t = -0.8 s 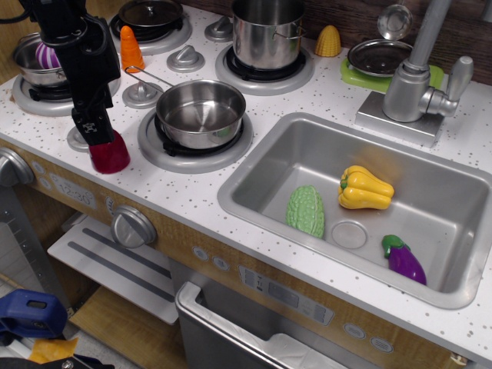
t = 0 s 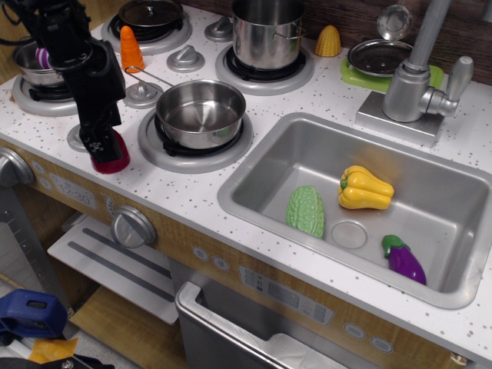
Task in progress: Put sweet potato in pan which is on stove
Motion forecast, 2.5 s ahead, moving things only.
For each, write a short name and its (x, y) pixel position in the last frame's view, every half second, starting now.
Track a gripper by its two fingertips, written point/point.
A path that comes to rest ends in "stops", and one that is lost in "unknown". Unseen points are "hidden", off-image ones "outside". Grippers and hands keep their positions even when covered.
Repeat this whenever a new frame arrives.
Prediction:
dark red sweet potato: (109, 152) (111, 143) (115, 126) (152, 94) (195, 82) (210, 98)
black robot gripper: (105, 161)/(114, 134) (107, 161)/(115, 133) (112, 145)/(119, 120) (150, 113)/(156, 89) (193, 102)/(199, 78) (208, 117)/(214, 94)

